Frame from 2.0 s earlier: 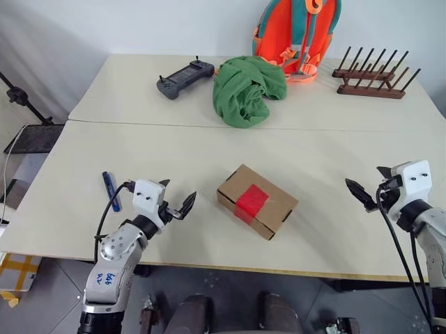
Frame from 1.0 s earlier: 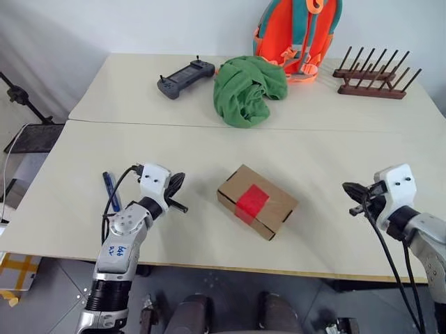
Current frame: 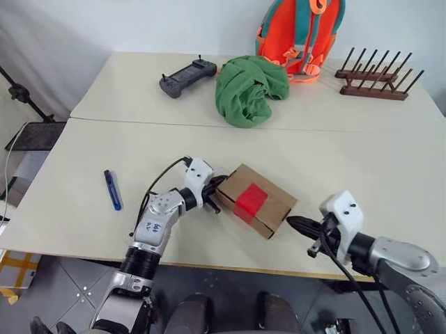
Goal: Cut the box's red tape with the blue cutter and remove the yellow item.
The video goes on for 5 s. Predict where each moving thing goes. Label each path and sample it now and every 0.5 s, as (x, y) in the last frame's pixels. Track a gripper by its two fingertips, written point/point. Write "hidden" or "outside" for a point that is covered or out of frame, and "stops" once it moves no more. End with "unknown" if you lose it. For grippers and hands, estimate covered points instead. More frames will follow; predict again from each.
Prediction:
cardboard box with red tape: (257, 202) (258, 186) (266, 182) (271, 186) (275, 188) (269, 193) (275, 189) (274, 190) stops
left gripper: (226, 176)/(228, 177) (226, 182)/(228, 185) (237, 202)/(237, 204) (218, 179)/(219, 181) (239, 181)/(240, 184) (260, 219)/(260, 221) (261, 200)/(261, 202) (240, 198)/(240, 200) (219, 196)/(220, 198) (176, 197)/(194, 207) (123, 206)/(155, 213)
right gripper: (286, 220)/(288, 218) (291, 184)/(292, 181) (294, 151)/(295, 148) (317, 170)/(318, 167) (288, 206)/(289, 204) (289, 182)/(291, 180) (295, 177)/(297, 175) (300, 164)/(302, 161) (305, 150)/(307, 148) (315, 170)/(323, 157) (311, 180)/(323, 161)

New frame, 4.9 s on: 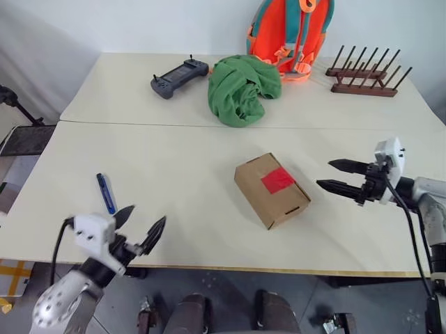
blue cutter: (106, 193) (109, 192) (106, 193) (101, 193) (93, 194) (94, 195) (96, 195) (96, 194) (108, 190) (130, 180) (180, 228)
left gripper: (135, 205)/(166, 216) (75, 207)/(111, 201) (84, 189)/(121, 196) (93, 204)/(104, 203) (93, 207)/(98, 207) (92, 206)/(101, 206) (87, 198)/(116, 200) (93, 205)/(103, 205) (106, 204)/(111, 205) (124, 194)/(128, 197) (164, 228)/(166, 234)
right gripper: (316, 182)/(328, 162) (291, 176)/(302, 157) (291, 170)/(300, 147) (286, 164)/(294, 138) (287, 164)/(294, 138) (287, 164)/(295, 138) (287, 164)/(295, 138) (287, 163)/(296, 138) (286, 159)/(295, 133) (282, 157)/(293, 129) (260, 194)/(267, 158)

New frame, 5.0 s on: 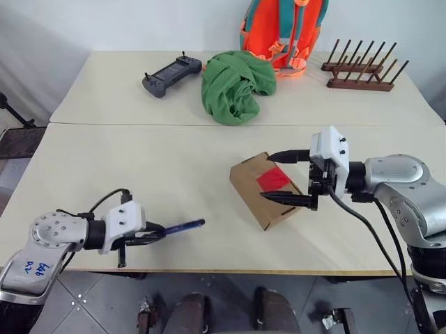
blue cutter: (180, 228) (187, 235) (190, 239) (190, 240) (190, 240) (190, 240) (182, 189) (184, 138) (216, 136) (217, 134) (237, 127)
left gripper: (164, 228)/(166, 234) (174, 231)/(174, 236) (176, 236)/(176, 241) (176, 237)/(176, 242) (176, 237)/(176, 242) (176, 237)/(176, 242) (168, 190)/(170, 195) (169, 141)/(174, 146) (200, 144)/(203, 149) (199, 140)/(202, 145) (208, 148)/(214, 158)
right gripper: (260, 194)/(267, 158) (228, 224)/(229, 221) (208, 241)/(211, 236) (206, 243)/(208, 237) (194, 243)/(197, 237) (187, 242)/(190, 236) (210, 194)/(218, 171) (215, 133)/(234, 113) (198, 143)/(215, 128) (201, 143)/(205, 138) (224, 133)/(227, 129)

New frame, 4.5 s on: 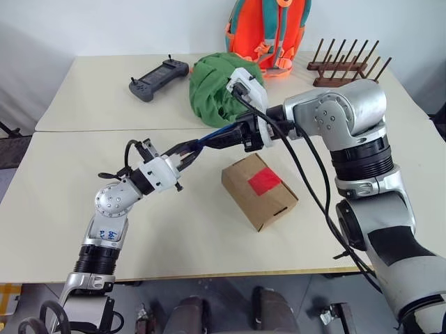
cardboard box with red tape: (259, 192) (260, 192) (261, 192) (262, 191) (264, 191) (266, 191) stops
blue cutter: (217, 134) (237, 127) (257, 119) (280, 116) (302, 136) (307, 147) (307, 160) (309, 166) (313, 169) (318, 174) (326, 184)
left gripper: (199, 140)/(202, 145) (208, 148)/(214, 158) (218, 156)/(225, 171) (230, 163)/(237, 175) (249, 170)/(250, 175) (255, 173)/(256, 176) (256, 173)/(258, 176) (257, 173)/(258, 176) stops
right gripper: (201, 143)/(205, 138) (224, 133)/(227, 129) (246, 124)/(248, 120) (270, 121)/(272, 118) (289, 141)/(291, 137) (294, 151)/(295, 147) (292, 165)/(294, 161) (296, 171)/(297, 167) (301, 174)/(302, 170) (307, 180)/(308, 176) (314, 191)/(315, 186)

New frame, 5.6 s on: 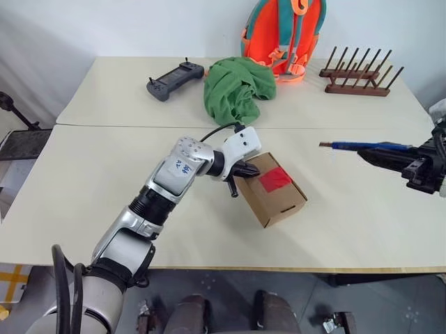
cardboard box with red tape: (269, 191) (266, 186) (267, 186) (267, 186) (260, 187) (252, 189) (252, 190) (254, 191) stops
blue cutter: (367, 146) (356, 180) (354, 187) (352, 194) (351, 198) hidden (351, 198) hidden hidden hidden (344, 196)
left gripper: (259, 170)/(260, 173) (256, 164)/(257, 167) (250, 170)/(250, 173) (243, 176)/(244, 179) (235, 176)/(235, 178) (229, 166)/(229, 168) (238, 160)/(238, 162) (256, 171)/(256, 173) stops
right gripper: (357, 152)/(360, 148) (348, 183)/(351, 180) (324, 180)/(326, 177) (300, 177)/(301, 174) (280, 179)/(281, 176) (282, 175)/(286, 169) (280, 166)/(293, 155) (264, 173)/(282, 159) (275, 178)/(285, 170) (286, 184)/(288, 182) (275, 195)/(276, 193)

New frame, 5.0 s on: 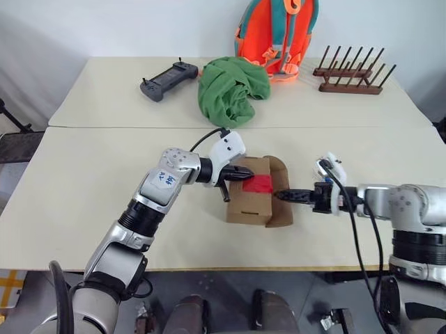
cardboard box with red tape: (256, 191) (254, 191) (263, 189) (266, 188) (266, 188) (263, 188) (260, 188) (263, 186) (269, 167) (274, 149) (272, 149)
left gripper: (253, 173)/(254, 175) (252, 173)/(253, 175) (254, 173)/(254, 175) (257, 171)/(257, 174) (258, 171)/(259, 173) (253, 171)/(254, 174) (249, 174)/(250, 176) (251, 172)/(252, 174) (248, 165)/(249, 168) (247, 161)/(247, 164) (247, 153)/(247, 156)
right gripper: (275, 195)/(276, 193) (269, 196)/(270, 193) (280, 169)/(282, 167) (292, 175)/(294, 173) (296, 173)/(298, 171) (278, 186)/(279, 184) (272, 186)/(272, 184) (275, 187)/(276, 184) (278, 167)/(279, 165) (282, 145)/(283, 143) (277, 143)/(279, 141)

